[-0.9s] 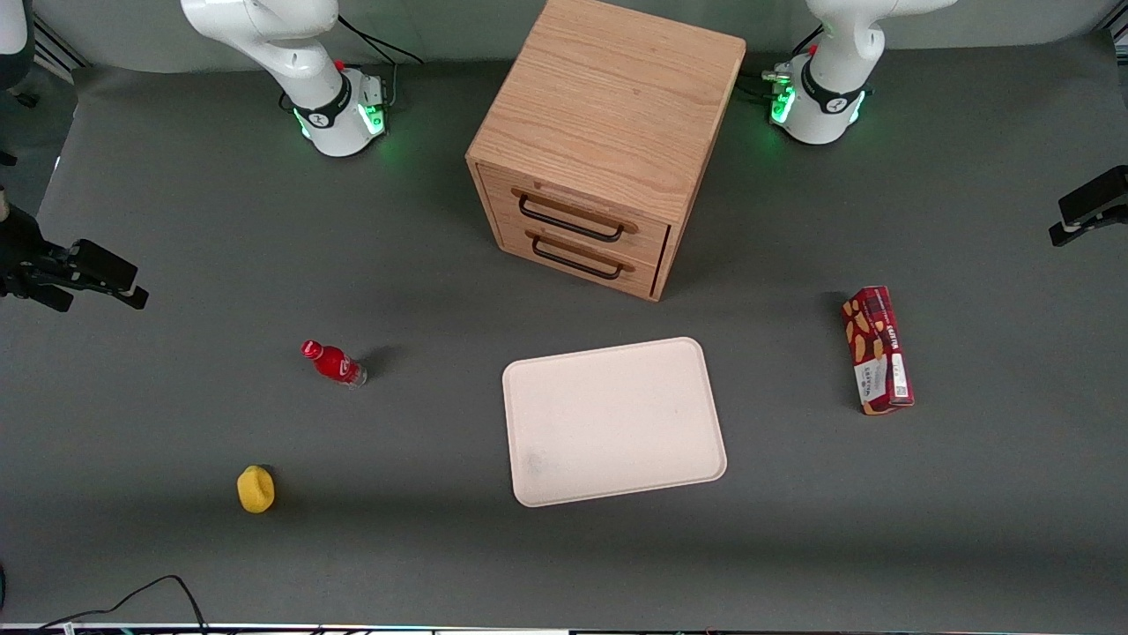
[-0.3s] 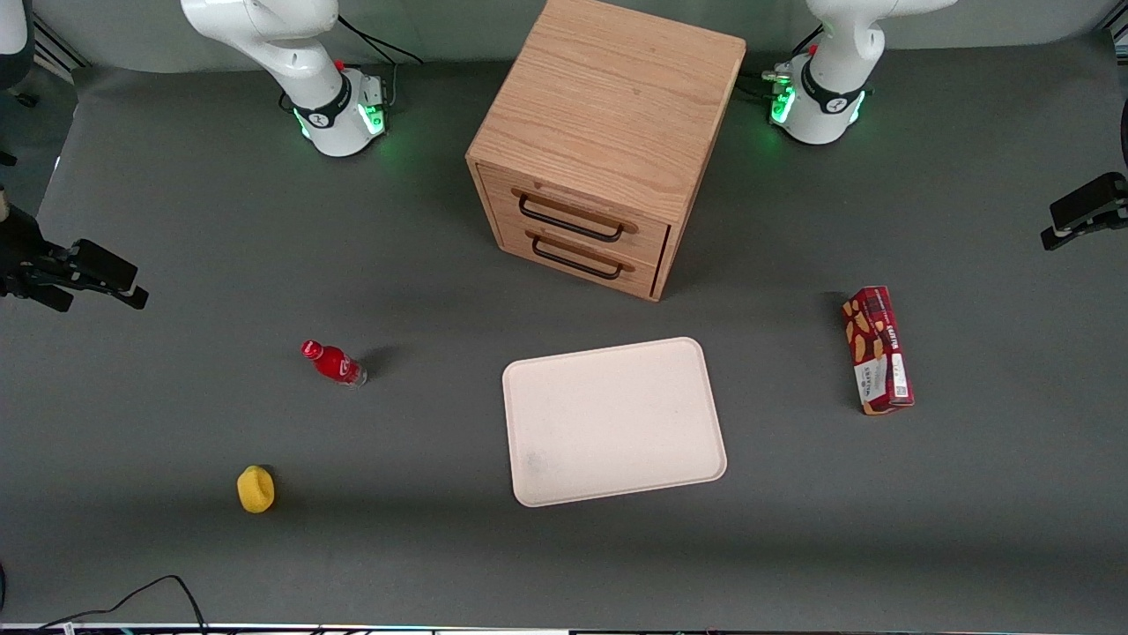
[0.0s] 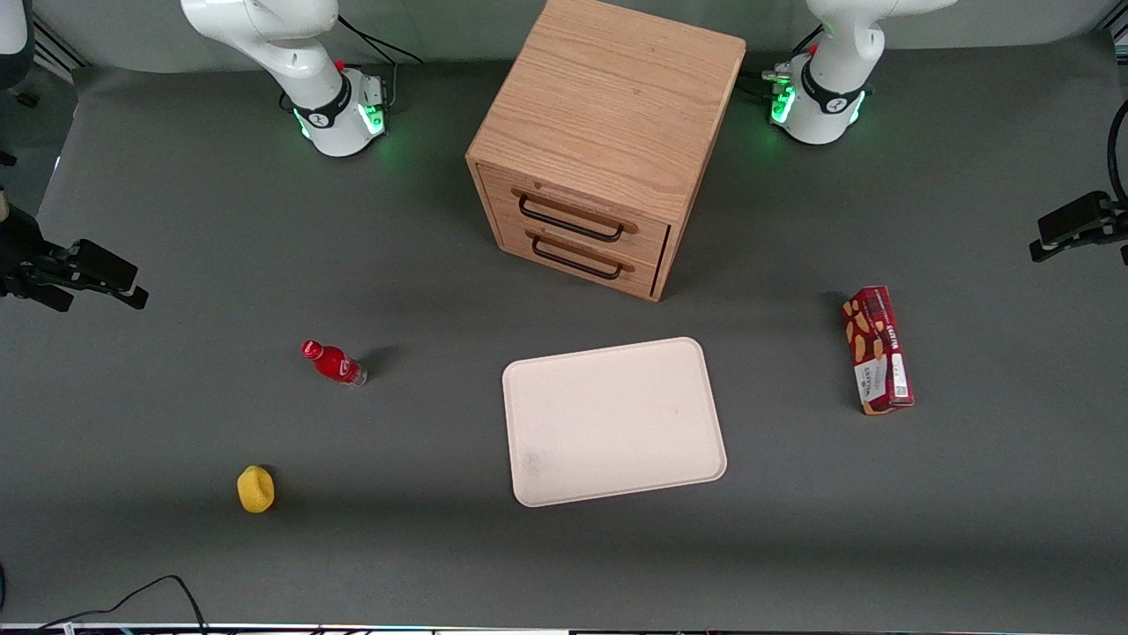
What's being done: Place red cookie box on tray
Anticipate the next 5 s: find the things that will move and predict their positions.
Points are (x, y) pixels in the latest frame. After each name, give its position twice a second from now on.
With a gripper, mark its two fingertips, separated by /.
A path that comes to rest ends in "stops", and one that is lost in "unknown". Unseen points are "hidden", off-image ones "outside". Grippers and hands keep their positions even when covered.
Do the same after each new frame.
red cookie box: (878, 351) (878, 351) (877, 351) (846, 361) (815, 370) (728, 385) (688, 399) stops
gripper: (1035, 255)/(1121, 257) (963, 327)/(1032, 329) (876, 361)/(929, 361) (866, 378)/(887, 378) (850, 396)/(859, 395) (729, 410)/(738, 408) (687, 426)/(695, 426) (702, 430)/(744, 425) (863, 393)/(931, 386) (1084, 306)/outside outside

